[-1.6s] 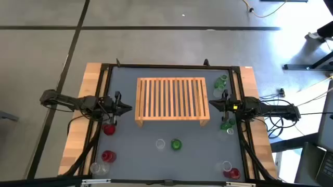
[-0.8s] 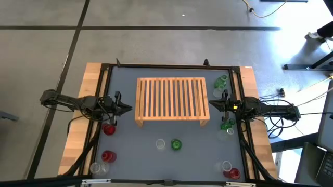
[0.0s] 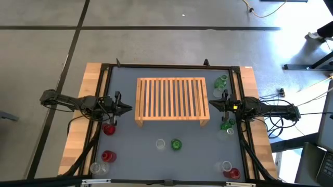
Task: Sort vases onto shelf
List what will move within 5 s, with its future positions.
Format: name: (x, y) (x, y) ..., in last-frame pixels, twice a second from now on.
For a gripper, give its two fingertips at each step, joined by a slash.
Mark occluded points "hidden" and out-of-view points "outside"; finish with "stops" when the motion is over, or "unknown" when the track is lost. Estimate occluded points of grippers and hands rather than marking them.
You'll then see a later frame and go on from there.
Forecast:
robot's left gripper: (132, 108)/(132, 109) (131, 107)/(131, 108) (129, 103)/(129, 104) (122, 88)/(122, 90) (122, 84)/(122, 85) stops
robot's right gripper: (209, 102)/(209, 102) (209, 102)/(209, 102) (210, 99)/(210, 99) (212, 93)/(212, 93) (221, 77)/(221, 77) (221, 83)/(227, 80) (220, 88)/(229, 84) (219, 87)/(227, 83) (218, 87)/(225, 85) stops

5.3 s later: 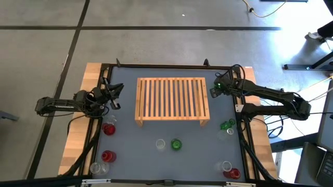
small clear glass vase: (219, 92) (219, 92) (219, 87) (216, 82) (206, 82) (199, 83) (201, 84) stops
robot's right gripper: (217, 89)/(223, 86) (218, 88)/(222, 86) (220, 82)/(224, 80) (220, 74)/(224, 72) (208, 74)/(212, 71) (199, 80)/(203, 76) stops

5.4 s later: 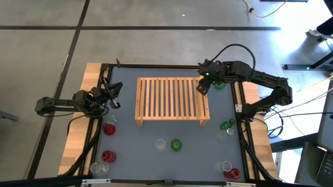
robot's right gripper: (200, 82)/(205, 75) (207, 79)/(213, 72) (220, 75)/(227, 70) (226, 71)/(234, 66) (225, 73)/(233, 69) (221, 90)/(228, 85) (222, 92)/(229, 87) (222, 81)/(230, 78) (223, 78)/(230, 75) stops

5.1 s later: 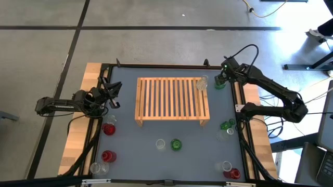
large green glass vase: (221, 83) (221, 83) (221, 83) (221, 83) (221, 82) (222, 82) (223, 84) (221, 92) (220, 100) (216, 102) (204, 99)
robot's right gripper: (221, 78)/(231, 75) (219, 75)/(231, 72) (218, 76)/(231, 73) (217, 79)/(228, 76) (219, 78)/(227, 76) (221, 78)/(227, 75) (223, 81)/(229, 78) (224, 86)/(229, 82) (220, 95)/(224, 90) (216, 98)/(219, 92) (204, 97)/(206, 89)

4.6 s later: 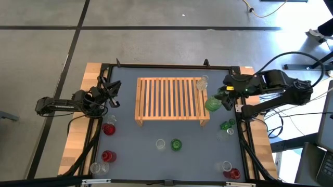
large green glass vase: (215, 102) (202, 99) (193, 89) (190, 80) stops
robot's right gripper: (215, 97)/(218, 91) (201, 96)/(203, 88) (188, 90)/(191, 82) (189, 77)/(192, 70) (187, 79)/(190, 72) (186, 80)/(189, 73) (186, 81)/(189, 74) (186, 82)/(190, 71) (192, 82)/(196, 71) (201, 95)/(205, 84) (214, 114)/(219, 105)

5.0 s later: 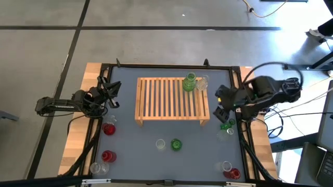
clear narrow-necked glass vase: (225, 134) (225, 134) (225, 134) (225, 134) hidden hidden hidden (219, 133) stops
robot's right gripper: (214, 114)/(219, 105) (223, 126)/(231, 119) (228, 131)/(237, 125) (225, 134)/(234, 128) (225, 136)/(233, 130) (226, 135)/(232, 131) (225, 134)/(228, 131) (219, 133)/(223, 129) (216, 132)/(222, 125) (215, 131)/(220, 124) (221, 136)/(226, 128)

